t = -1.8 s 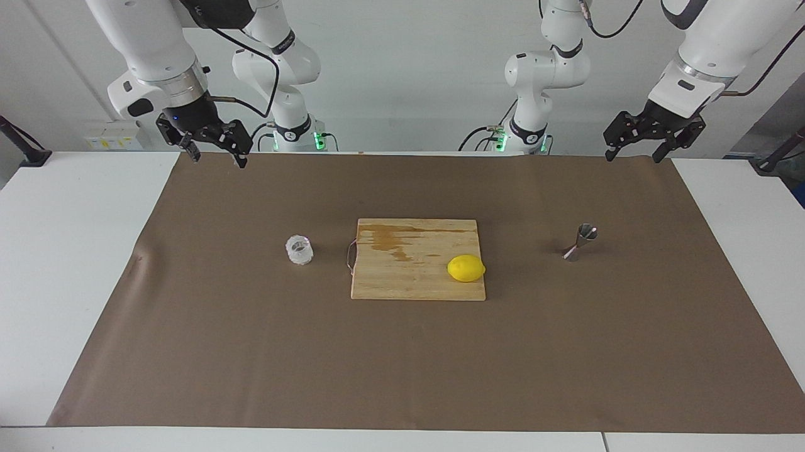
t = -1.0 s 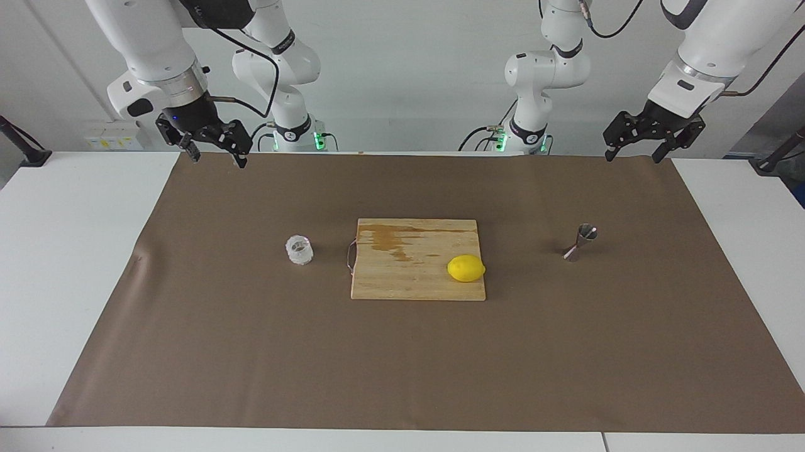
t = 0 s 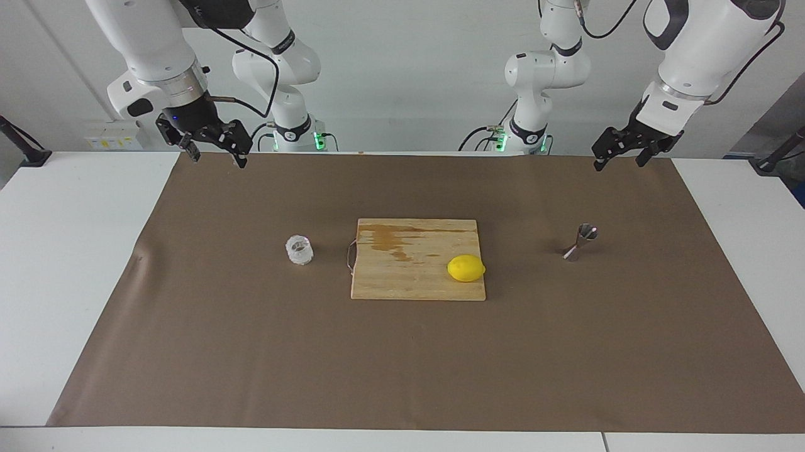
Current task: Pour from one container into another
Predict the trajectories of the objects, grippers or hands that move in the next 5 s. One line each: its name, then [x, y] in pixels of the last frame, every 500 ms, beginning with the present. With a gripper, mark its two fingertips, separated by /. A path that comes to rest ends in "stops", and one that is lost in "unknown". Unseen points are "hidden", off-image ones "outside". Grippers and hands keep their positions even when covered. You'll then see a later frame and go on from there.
robot's left gripper: [599, 175]/[633, 166] [604, 203]/[621, 181] [604, 228]/[605, 202] [601, 245]/[597, 218] [598, 248]/[593, 222] [593, 253]/[587, 226] [593, 253]/[587, 227] [591, 252]/[586, 231] [589, 249]/[586, 235] [589, 249]/[586, 237] [587, 243]/[584, 230]

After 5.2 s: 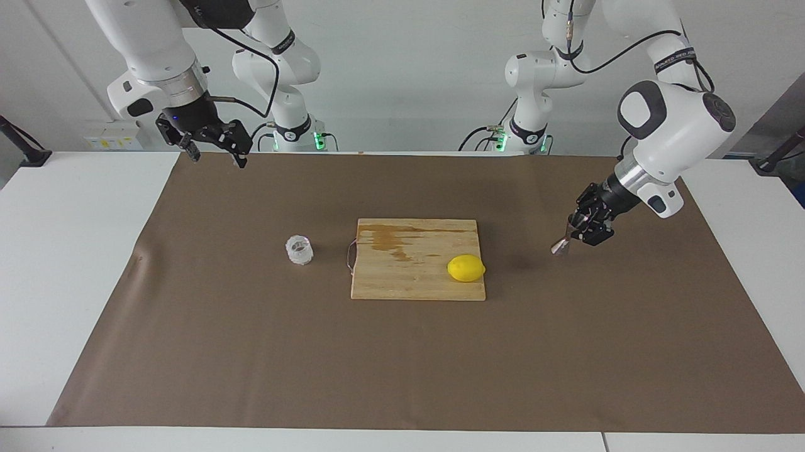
metal jigger: [567, 236] [536, 229] [483, 226] [430, 230] [396, 234] [390, 237] stops
robot's left gripper: [575, 239]/[573, 226] [516, 229]/[513, 215] [453, 228]/[449, 215] [414, 233]/[411, 220] [391, 241]/[389, 228] [394, 244]/[391, 231] [391, 244]/[389, 232] [392, 245]/[389, 232] [397, 251]/[391, 224] [411, 238]/[410, 210] [456, 228]/[465, 202]
robot's right gripper: [198, 158]/[242, 164] [198, 158]/[241, 164] [198, 158]/[241, 164] [198, 158]/[242, 164] [202, 158]/[246, 163] [207, 158]/[250, 163] [211, 158]/[255, 163] [211, 158]/[255, 163] [215, 159]/[259, 162] [217, 163]/[262, 157] [234, 181]/[273, 162]

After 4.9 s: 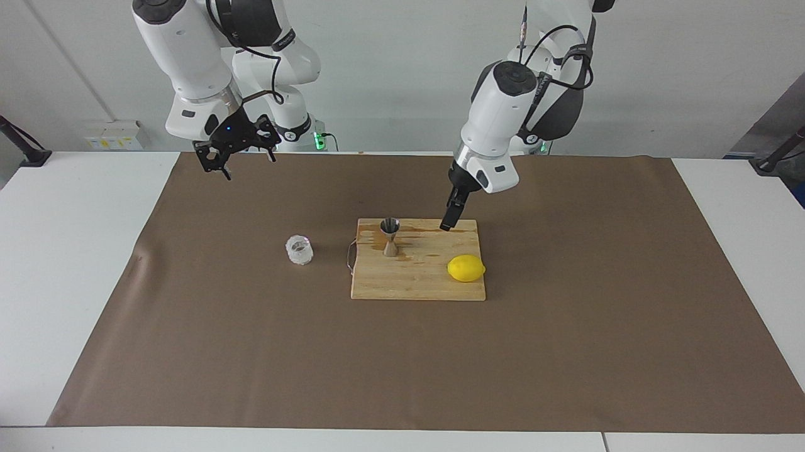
robot's left gripper: [446, 229]/[453, 201] [511, 218]/[530, 197] [563, 211]/[596, 203] [583, 192]/[624, 194] [606, 164]/[651, 167] [606, 160]/[651, 163] [607, 155]/[652, 157] [607, 146]/[652, 148] stops
robot's right gripper: [231, 177]/[271, 160] [249, 199]/[276, 172] [262, 224]/[281, 195] [266, 253]/[281, 224] [275, 261]/[288, 232] [290, 265]/[300, 236] [296, 266]/[305, 237] [296, 266]/[305, 241] [298, 266]/[305, 243] [300, 264]/[305, 248] [305, 264]/[310, 249]

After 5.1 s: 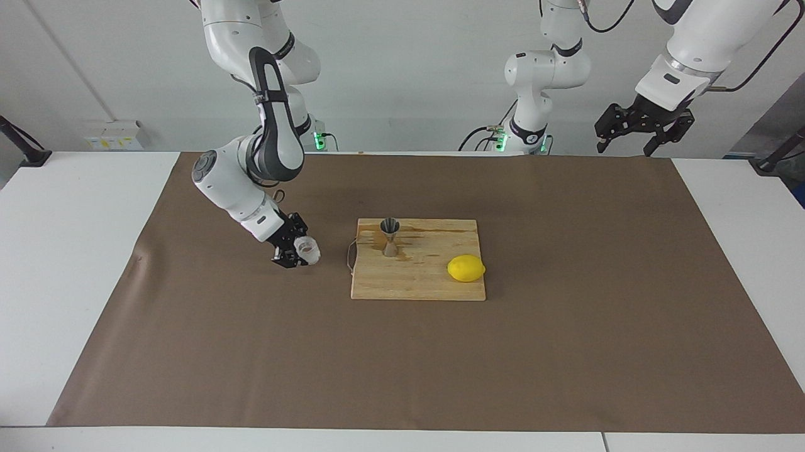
small clear glass: [307, 250] [320, 247] [337, 241] [358, 233] [365, 230] stops
robot's right gripper: [307, 265]/[312, 250] [321, 262]/[325, 246] [335, 257]/[340, 241] [355, 249]/[358, 233] [359, 246]/[361, 231] [361, 247]/[361, 232] [366, 248]/[364, 234] stops

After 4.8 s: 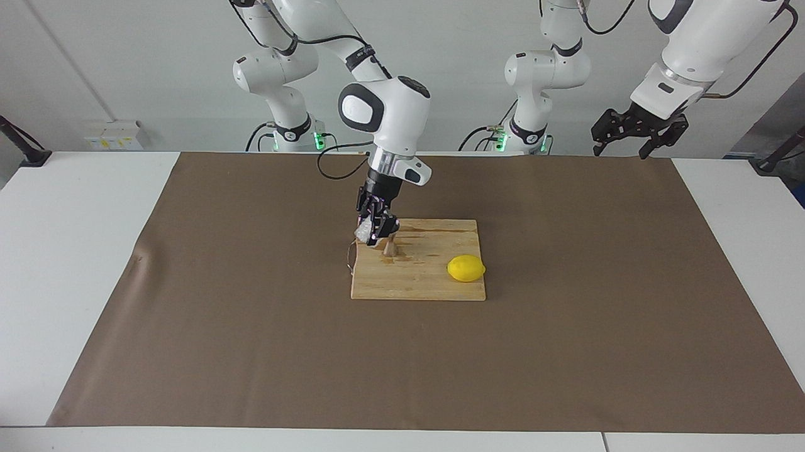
small clear glass: [367, 227] [367, 226] [370, 222] [368, 222] [367, 222] [367, 222] [365, 222] [364, 221] [359, 222] [331, 229] [300, 237]
robot's right gripper: [370, 246]/[362, 234] [371, 244]/[362, 233] [374, 240]/[364, 230] [372, 240]/[361, 230] [372, 240]/[361, 230] [372, 240]/[361, 230] [369, 240]/[359, 230] [369, 238]/[360, 226] [366, 236]/[359, 224] [332, 246]/[330, 231] [297, 253]/[298, 237]

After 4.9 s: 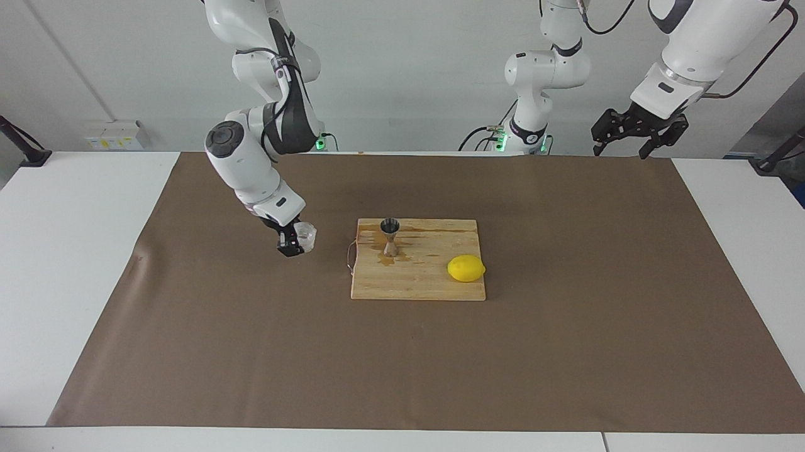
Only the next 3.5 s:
small clear glass: [302, 236] [291, 241] [287, 247] stops
robot's right gripper: [300, 253]/[300, 237] [292, 256]/[293, 240] [287, 262]/[288, 246] [281, 268]/[284, 241] [271, 256]/[274, 228] [232, 226]/[253, 196] [230, 209]/[273, 192] [206, 175]/[252, 177]

